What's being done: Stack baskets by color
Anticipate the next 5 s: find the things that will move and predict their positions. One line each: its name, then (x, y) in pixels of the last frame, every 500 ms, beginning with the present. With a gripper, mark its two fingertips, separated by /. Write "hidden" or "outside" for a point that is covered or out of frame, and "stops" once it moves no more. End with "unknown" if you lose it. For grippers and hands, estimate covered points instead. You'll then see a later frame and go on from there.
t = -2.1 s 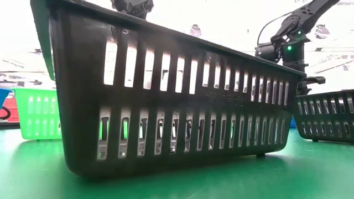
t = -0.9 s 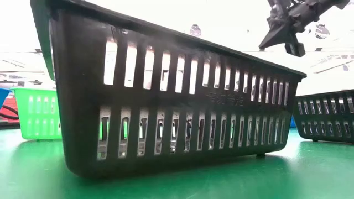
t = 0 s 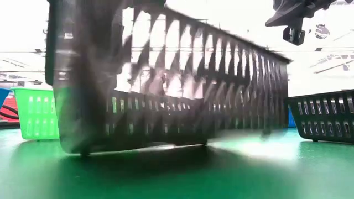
black slotted basket: (167, 80) (193, 93) (193, 93) (205, 70) (204, 43) (192, 34) (183, 36) (181, 42) (190, 71) (195, 93) (194, 100)
robot's left gripper: (110, 90)/(113, 76) (117, 78)/(121, 69) (122, 84)/(133, 59) (130, 108)/(133, 105) (174, 43)/(174, 43) (171, 43)/(172, 43) (167, 42)/(168, 42) (167, 45)/(167, 45) (177, 73)/(178, 73) (182, 94)/(182, 94) (181, 100)/(181, 100)
robot's right gripper: (266, 20)/(266, 20) (267, 18)/(267, 18) (267, 18)/(267, 18) (267, 18)/(267, 18) (266, 19)/(266, 19) (259, 25)/(259, 25) (255, 30)/(255, 30) (254, 26)/(254, 26) (252, 23)/(252, 23) (256, 25)/(256, 25) (256, 26)/(256, 26)

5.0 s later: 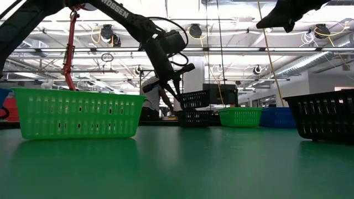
black slotted basket: (194, 100) (192, 106) (190, 109) (188, 112) (186, 115) (188, 117) (192, 117) stops
black slotted basket: (195, 118) (192, 119) (190, 119) (187, 119) (186, 119) (188, 119) (192, 119) stops
green slotted basket: (78, 114) (78, 114) (78, 114) (78, 114) (78, 114) (78, 114) (78, 114) (78, 114) (78, 114) (78, 114) (88, 112)
robot's left gripper: (181, 100)/(181, 100) (179, 106)/(179, 106) (176, 111)/(177, 110) (173, 111)/(181, 106) (167, 93)/(176, 87) (166, 110)/(169, 109) (177, 106)/(179, 105) (168, 81)/(170, 80) (128, 61)/(129, 50) (104, 90)/(103, 80) (100, 116)/(99, 113)
robot's right gripper: (256, 26)/(256, 26) (256, 26)/(256, 26) (256, 27)/(256, 27) (257, 28)/(257, 28) (258, 30)/(258, 30) (258, 29)/(258, 29) (260, 27)/(260, 27) (260, 27)/(260, 27) (262, 31)/(262, 31) (264, 22)/(264, 22) (269, 11)/(269, 11)

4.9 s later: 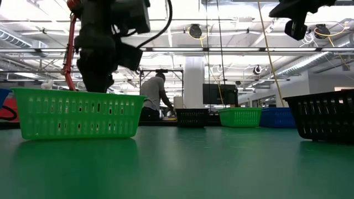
green slotted basket: (78, 114) (127, 107) (169, 55) (194, 22) (195, 25) (198, 29) (200, 30) (207, 30) (219, 43) (230, 61) (227, 73)
robot's left gripper: (101, 113)/(100, 109) (130, 98)/(130, 98) (177, 39)/(177, 39) (183, 18)/(183, 18) (187, 26)/(187, 26) (187, 26)/(187, 26) (189, 25)/(190, 25) (200, 16)/(205, 9) (176, 35)/(185, 23) (160, 52)/(167, 46) (158, 59)/(165, 52)
robot's right gripper: (269, 12)/(269, 12) (266, 9)/(266, 9) (245, 3)/(245, 11) outside/(226, 12) (212, 17)/(217, 24) (213, 24)/(217, 28) (213, 29)/(216, 32) (218, 36)/(218, 37) (234, 50)/(234, 50) (242, 60)/(242, 60) (239, 80)/(239, 80)

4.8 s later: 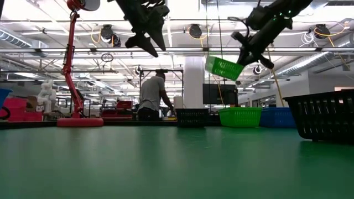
green slotted basket: (225, 68) (230, 80) (235, 92) (239, 101) (237, 103) (235, 104) (235, 106) (235, 110) (235, 114) stops
robot's left gripper: (158, 57)/(165, 50) (159, 57)/(167, 50) (164, 52)/(172, 44) (164, 52)/(172, 44) (164, 52)/(172, 45) (164, 51)/(172, 44) (164, 51)/(172, 43) (164, 51)/(172, 43) (157, 52)/(164, 44) (125, 46)/(126, 36) (82, 57)/(73, 47)
robot's right gripper: (235, 70)/(235, 70) (247, 89)/(247, 89) (250, 93)/(251, 93) (250, 100)/(250, 100) (249, 102)/(249, 102) (245, 103)/(246, 103) (245, 104)/(246, 104) (241, 101)/(246, 103) (241, 93)/(246, 94) (238, 43)/(242, 48) (235, 18)/(238, 25)

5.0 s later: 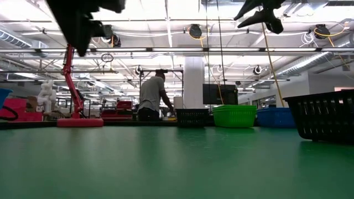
blue slotted basket: (1, 101) (1, 101) (9, 97) (23, 90) (36, 83) (108, 41) (168, 9) (182, 12) (184, 16) (186, 20) (197, 28)
robot's left gripper: (82, 57)/(73, 47) (14, 65)/outside outside outside (43, 72)/(42, 71) (141, 16)/(141, 16) (158, 3)/(159, 3) (174, 11)/(174, 11) (170, 17)/(171, 16) (173, 19)/(174, 19) (181, 13)/(184, 9)
robot's right gripper: (235, 18)/(238, 25) (232, 14)/(235, 21) (229, 16)/(233, 23) (229, 16)/(232, 24) (225, 11)/(228, 18) (218, 1)/(221, 8) outside outside/(210, 3) (199, 7)/(203, 11) (201, 20)/(204, 22) (205, 26)/(206, 27)

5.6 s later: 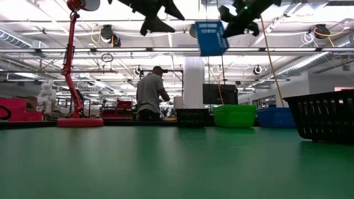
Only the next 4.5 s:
blue slotted basket: (211, 39) (230, 54) (248, 69) (264, 82) (268, 91) (270, 97) (275, 96) (279, 94) (281, 98) (282, 101)
blue slotted basket: (279, 118) (279, 118) (279, 118) (279, 118) (279, 118) (279, 118) (280, 118) (281, 118) (284, 118) (287, 118)
robot's left gripper: (176, 30)/(184, 19) (169, 44)/(177, 36) (169, 44)/(177, 35) (172, 41)/(180, 31) (170, 44)/(177, 34) (171, 43)/(177, 34) (170, 45)/(175, 34) (170, 45)/(175, 34) (168, 47)/(173, 37) (168, 48)/(173, 38)
robot's right gripper: (223, 39)/(223, 39) (260, 62)/(260, 62) (265, 70)/(265, 70) (273, 76)/(274, 76) (279, 84)/(279, 84) (282, 90)/(283, 90) (281, 78)/(281, 78) (293, 86)/(294, 86) (291, 95)/(291, 95) (297, 103)/(300, 103)

